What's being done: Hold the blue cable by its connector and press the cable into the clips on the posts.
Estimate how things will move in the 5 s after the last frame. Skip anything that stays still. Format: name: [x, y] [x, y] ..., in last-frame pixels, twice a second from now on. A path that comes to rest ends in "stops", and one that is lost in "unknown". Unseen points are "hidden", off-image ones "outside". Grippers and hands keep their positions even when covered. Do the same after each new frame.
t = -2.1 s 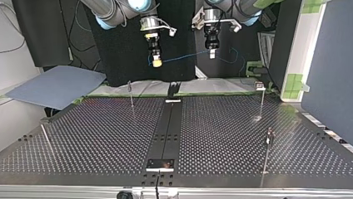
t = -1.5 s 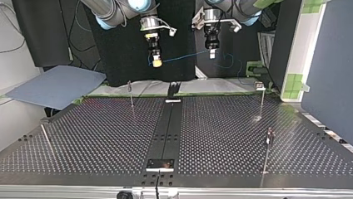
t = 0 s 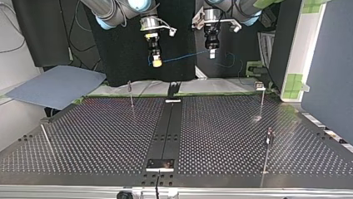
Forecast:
blue cable: [207, 52] [207, 52] [207, 52] [207, 52] [208, 50] [209, 49] [210, 49] [210, 51] [210, 56] [215, 66] [221, 81]
robot's left gripper: [212, 57] [212, 57] [212, 57] [212, 57] [213, 54] [213, 54] [213, 54] [208, 55] [213, 61] [221, 72] [232, 88]
robot's right gripper: [158, 63] [158, 63] [158, 63] [158, 63] [158, 63] [158, 60] [160, 54] [159, 55] [160, 67] [160, 81] [161, 87]

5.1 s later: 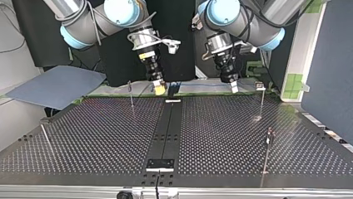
blue cable: [222, 84] [238, 92] [254, 97] [264, 110] [268, 117] [272, 123] [275, 129] [278, 133] [277, 135] [276, 141] [274, 140]
robot's left gripper: [235, 91] [259, 102] [282, 106] [285, 117] [291, 125] [301, 133] [300, 140] [301, 145] [300, 154] [298, 160] [299, 162]
robot's right gripper: [161, 89] [168, 95] [185, 98] [190, 113] [190, 130] [195, 124] [194, 123] [193, 123] [189, 126] [185, 134] [182, 144]

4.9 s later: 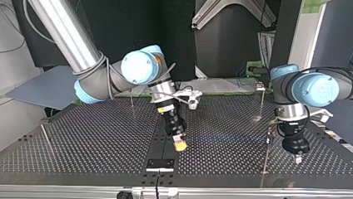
blue cable: [274, 140] [274, 140] [274, 140] [270, 139] [266, 137] [262, 135] stops
robot's left gripper: [299, 162] [299, 162] [299, 160] [296, 152] [289, 128] [276, 106] [285, 115] [277, 119] [274, 122] [273, 121] [268, 120]

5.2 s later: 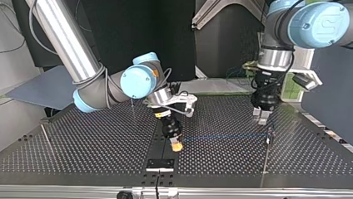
blue cable: [263, 135] [263, 135] [263, 135] [263, 135] [263, 136] [263, 136] [263, 137] [263, 139] [262, 138] [260, 137] [253, 128]
robot's left gripper: [260, 118] [245, 122] [250, 128] [252, 134] [251, 144] [249, 147] [251, 149] [254, 150] [247, 144] [225, 126] [203, 108]
robot's right gripper: [178, 143] [179, 142] [178, 142] [178, 142] [179, 142] [179, 142] [179, 142] [178, 142] [177, 136] [172, 123] [161, 118]

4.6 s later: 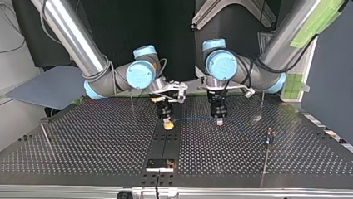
blue cable: [259, 137] [251, 126] [248, 121] [246, 118] [244, 118] [241, 118] [236, 117] [230, 112] [227, 112] [224, 113] [220, 114]
robot's left gripper: [221, 124] [200, 105] [195, 96] [192, 91] [190, 88] [186, 84] [181, 82] [170, 75] [163, 75] [156, 76] [150, 79]
robot's right gripper: [170, 122] [160, 117] [155, 109] [149, 100] [142, 90] [140, 75] [131, 61] [121, 56] [111, 68] [101, 71] [93, 74]

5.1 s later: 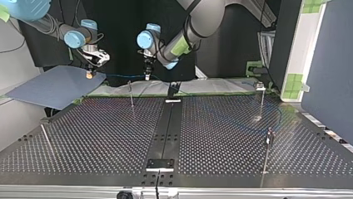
blue cable: [220, 114] [217, 113] [217, 114] [218, 119] [218, 115] [218, 117] [217, 118] [217, 119] stops
robot's left gripper: [148, 79] [145, 78] [144, 79] [143, 82] [144, 82] [147, 87] [149, 91] [152, 96] [157, 100] stops
robot's right gripper: [92, 74] [89, 76] [88, 77] [92, 78] [92, 79] [93, 81] [92, 84] [94, 87] [92, 90] [91, 93] [91, 95]

